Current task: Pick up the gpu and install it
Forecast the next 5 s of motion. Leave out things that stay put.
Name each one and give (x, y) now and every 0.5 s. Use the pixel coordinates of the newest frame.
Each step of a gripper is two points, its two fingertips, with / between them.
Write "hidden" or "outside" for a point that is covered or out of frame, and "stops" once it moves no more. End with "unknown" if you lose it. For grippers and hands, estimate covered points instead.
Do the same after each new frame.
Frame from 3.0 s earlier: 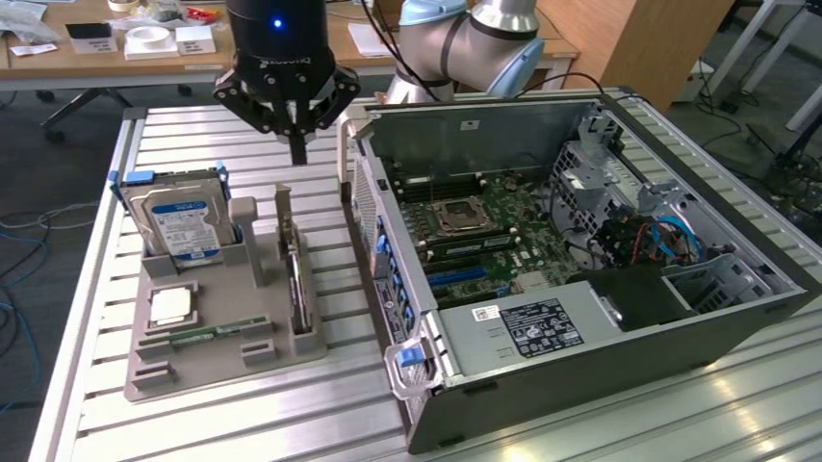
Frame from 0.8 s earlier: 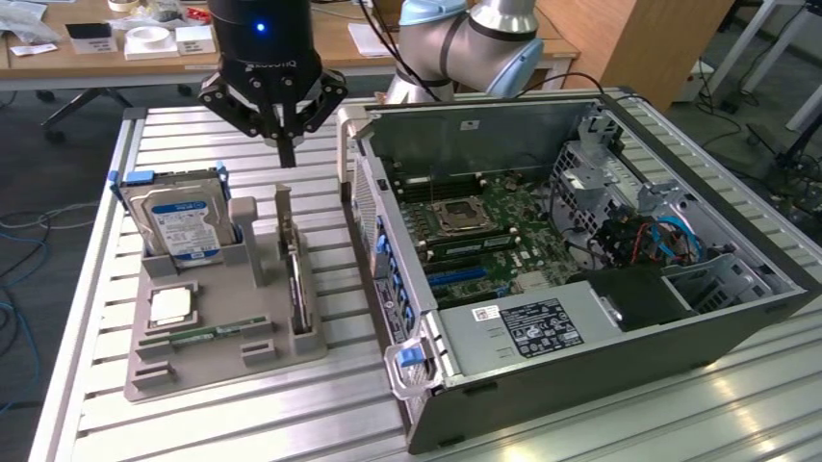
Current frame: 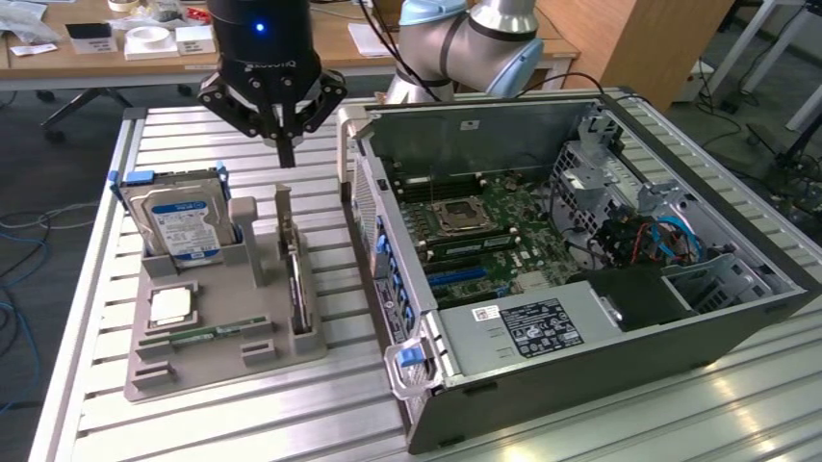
gripper: (288, 163)/(287, 163) (283, 164)/(282, 164) (278, 166)/(278, 167) (277, 169)/(276, 169) (277, 170)/(276, 170) (277, 171)/(276, 171) stops

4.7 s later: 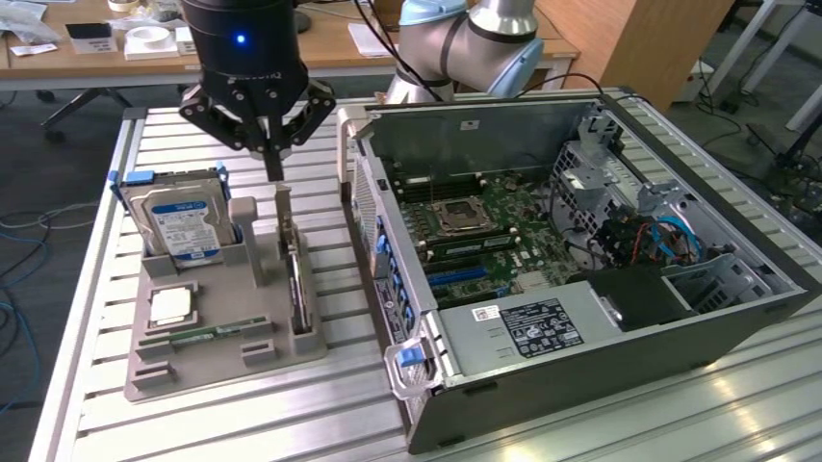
gripper: (276, 176)/(276, 176) (276, 177)/(275, 177) (276, 177)/(275, 177) (276, 177)/(275, 177) (272, 179)/(272, 179) (272, 184)/(271, 184) (273, 194)/(272, 194) (274, 202)/(274, 202) (275, 206)/(274, 206) stops

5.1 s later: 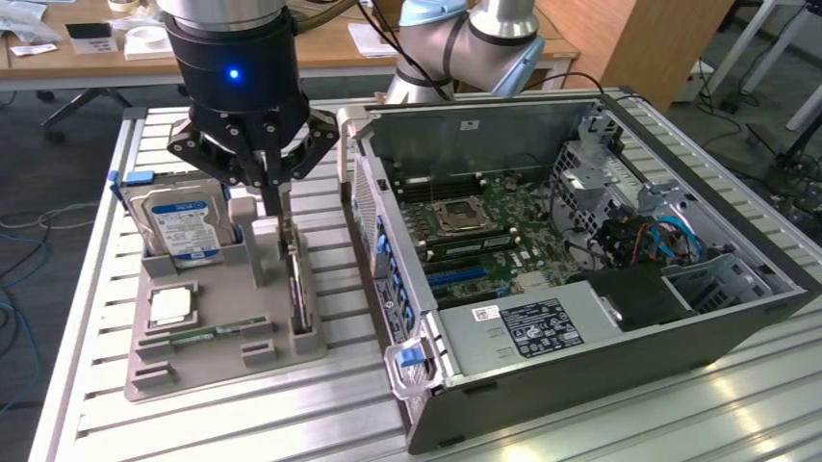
gripper: (275, 210)/(274, 210) (275, 210)/(274, 210) (275, 210)/(275, 210) (286, 209)/(264, 211) (292, 208)/(257, 211) (296, 207)/(253, 211) (296, 207)/(253, 211) (296, 209)/(254, 213) stops

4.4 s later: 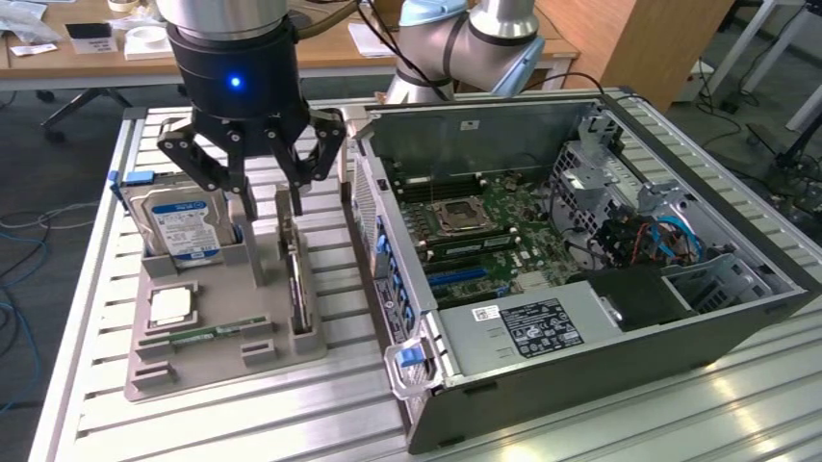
gripper: (296, 211)/(254, 215) (296, 214)/(255, 218) (297, 219)/(256, 223) (297, 222)/(256, 226) (298, 223)/(257, 227) (298, 223)/(257, 228) (298, 223)/(257, 228) (298, 224)/(257, 228) (298, 227)/(258, 232) (299, 232)/(259, 236) (299, 235)/(260, 240)

